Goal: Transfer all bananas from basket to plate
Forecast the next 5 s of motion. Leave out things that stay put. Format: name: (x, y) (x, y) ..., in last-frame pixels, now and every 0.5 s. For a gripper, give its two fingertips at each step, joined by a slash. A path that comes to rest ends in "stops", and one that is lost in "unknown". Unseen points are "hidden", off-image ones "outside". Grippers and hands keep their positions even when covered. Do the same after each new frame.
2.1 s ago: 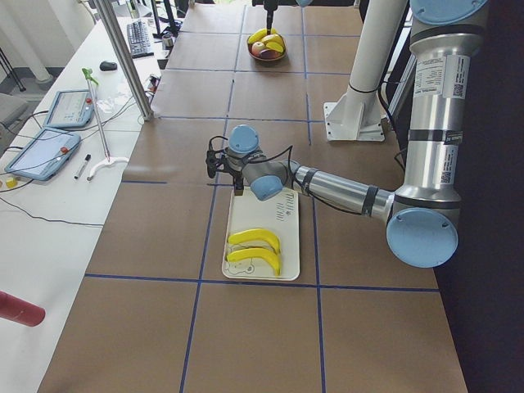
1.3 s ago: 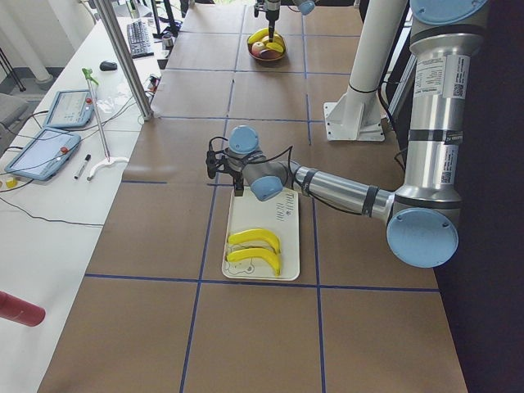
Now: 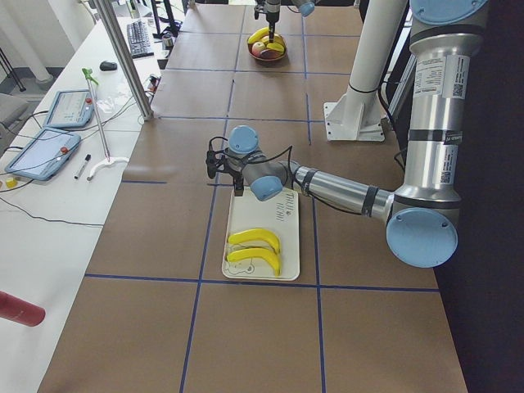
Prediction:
yellow banana with brown spots: (273, 39) (272, 36) (270, 33) (263, 36) (255, 40) (255, 58) (255, 75) (256, 84) (257, 90) (254, 94) (253, 97)
robot's left gripper: (237, 192)/(236, 169) (237, 192)/(236, 169) (237, 192)/(236, 169) (236, 189)/(235, 167) (232, 174)/(230, 151) (230, 156)/(225, 134) (233, 137)/(226, 117) (235, 117)/(226, 98) (235, 107)/(223, 88) (242, 104)/(231, 87) (250, 105)/(239, 89)
robot's right gripper: (270, 42)/(270, 38) (270, 40)/(270, 36) (268, 34)/(268, 30) (263, 33)/(263, 30) (255, 43)/(255, 40) (251, 61)/(252, 59) (251, 75)/(252, 75) (256, 82)/(257, 84) (259, 88)/(259, 89) stops

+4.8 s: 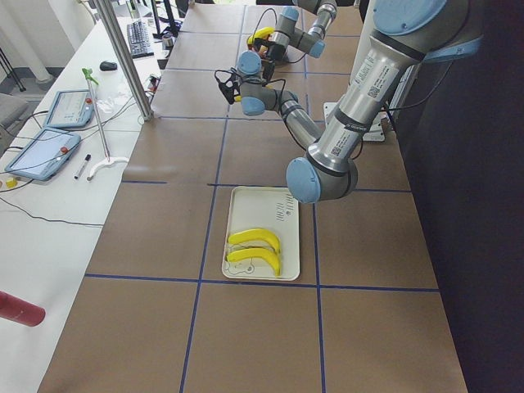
yellow banana with brown spots: (253, 97) (254, 97) (254, 97) (254, 97) (254, 97) (254, 97) (250, 106) (246, 122) (243, 164) (247, 195) (250, 213)
robot's left gripper: (248, 105)/(237, 88) (251, 105)/(240, 89) (249, 102)/(242, 91) (249, 101)/(242, 90) (249, 101)/(243, 91) (248, 100)/(244, 93) (246, 102)/(242, 96) (234, 125)/(230, 119) (229, 168)/(225, 161) (235, 206)/(232, 199) (237, 219)/(233, 212)
robot's right gripper: (260, 89)/(261, 91) (261, 89)/(261, 91) (261, 89)/(262, 91) (262, 90)/(263, 92) (262, 90)/(263, 92) (262, 90)/(263, 92) (260, 85)/(261, 88) (251, 81)/(254, 79) (248, 71)/(250, 64) (251, 59)/(250, 50) (251, 59)/(250, 49)

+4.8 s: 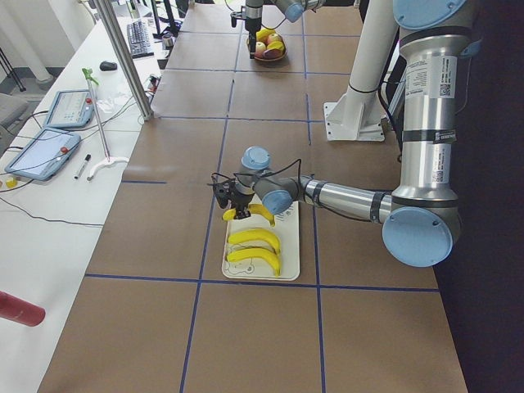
robot's left gripper: (236, 218)/(233, 210) (237, 219)/(234, 212) (240, 221)/(237, 213) (242, 223)/(239, 215) (245, 224)/(241, 203) (242, 208)/(240, 187) (241, 187)/(238, 167) stops
robot's right gripper: (251, 59)/(250, 49) (251, 58)/(250, 49) (251, 59)/(251, 49) (251, 59)/(251, 49) (249, 52)/(248, 43) (250, 35)/(247, 26) (263, 28)/(257, 20) (264, 30)/(257, 22) stops

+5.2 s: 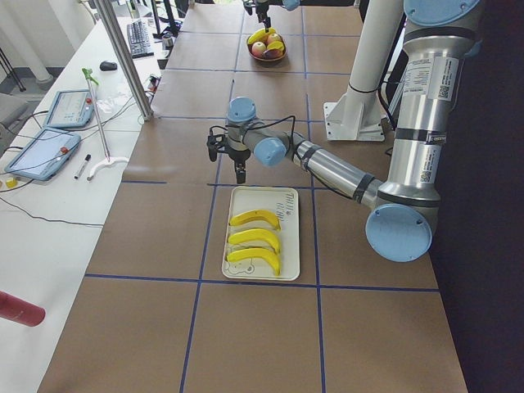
bright yellow banana: (260, 34) (260, 34) (260, 34) (260, 34) (260, 34) (260, 33) (260, 28) (260, 23) (260, 36) (260, 50) (255, 64)
robot's left gripper: (240, 183)/(238, 163) (240, 183)/(238, 163) (240, 184)/(238, 164) (241, 185)/(238, 165) (241, 185)/(239, 165) (241, 185)/(239, 165) (241, 184)/(239, 164) (241, 184)/(239, 164) (241, 182)/(239, 162) (240, 179)/(239, 158) (237, 162)/(236, 141)
robot's right gripper: (266, 32)/(260, 23) (266, 35)/(260, 26) (264, 37)/(258, 29) (262, 38)/(256, 30) (258, 41)/(252, 33) (256, 42)/(251, 36) (253, 41)/(251, 37) (251, 30)/(248, 27) (250, 31)/(249, 27) (247, 48)/(247, 46) (239, 67)/(240, 66)

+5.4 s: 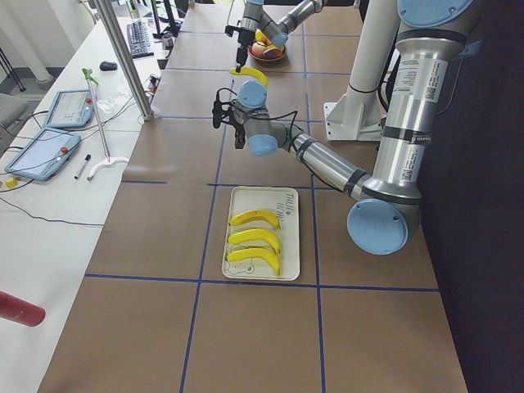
bright yellow banana: (251, 74) (252, 82) (253, 91) (253, 94) (254, 94) (254, 94) (254, 94) (254, 98) (253, 110) (250, 135) (246, 161)
robot's left gripper: (237, 143)/(238, 121) (249, 118)/(254, 96) (253, 101)/(261, 81) (251, 103)/(264, 86) (262, 104)/(275, 88) (266, 105)/(276, 92) (267, 105)/(274, 96) (268, 103)/(274, 95) (269, 105)/(273, 98) (255, 129)/(257, 120) (249, 158)/(250, 150)
robot's right gripper: (237, 73)/(238, 74) (239, 88)/(241, 89) (240, 93)/(242, 95) (242, 95)/(243, 96) (242, 95)/(244, 96) (242, 95)/(244, 96) (243, 95)/(244, 96) (242, 95)/(244, 96) (239, 90)/(244, 94) (233, 86)/(239, 87) (237, 79)/(241, 75)

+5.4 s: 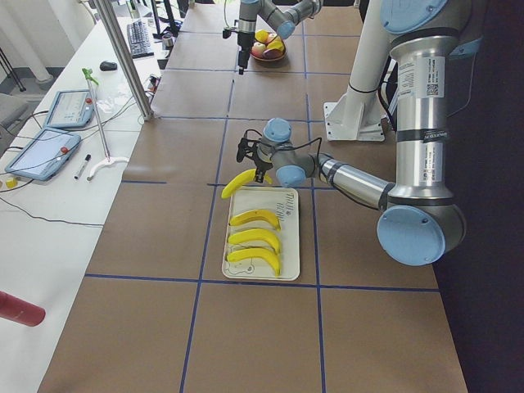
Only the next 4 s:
bright yellow banana: (243, 179) (248, 185) (252, 192) (255, 198) (255, 200) stops
robot's left gripper: (256, 180)/(258, 172) (263, 194)/(267, 187) (269, 196)/(274, 189) (269, 201)/(274, 195) (269, 204)/(274, 197) (263, 208)/(275, 192) (254, 213)/(263, 193) (246, 229)/(256, 208) (240, 273)/(252, 248)
robot's right gripper: (240, 75)/(244, 69) (241, 74)/(244, 69) (241, 74)/(244, 69) (241, 74)/(244, 69) (241, 74)/(244, 69) (241, 74)/(244, 68) (239, 69)/(243, 63) (245, 50)/(245, 42) (255, 26)/(251, 18)

